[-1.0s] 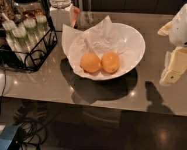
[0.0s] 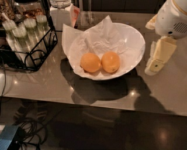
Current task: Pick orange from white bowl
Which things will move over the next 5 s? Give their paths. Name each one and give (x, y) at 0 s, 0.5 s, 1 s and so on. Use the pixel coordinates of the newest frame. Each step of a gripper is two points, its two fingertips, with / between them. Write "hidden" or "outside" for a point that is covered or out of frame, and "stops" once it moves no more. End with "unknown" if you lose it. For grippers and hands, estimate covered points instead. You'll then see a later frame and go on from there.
robot gripper: (149, 73)/(146, 26) (132, 66)/(131, 26) (118, 65)/(117, 31) (115, 64)/(114, 35) (112, 64)/(111, 39) (110, 67)/(108, 41) (109, 69)/(106, 45) (109, 71)/(106, 48) (109, 73)/(107, 52) (108, 73)/(108, 53) (108, 73)/(109, 55)

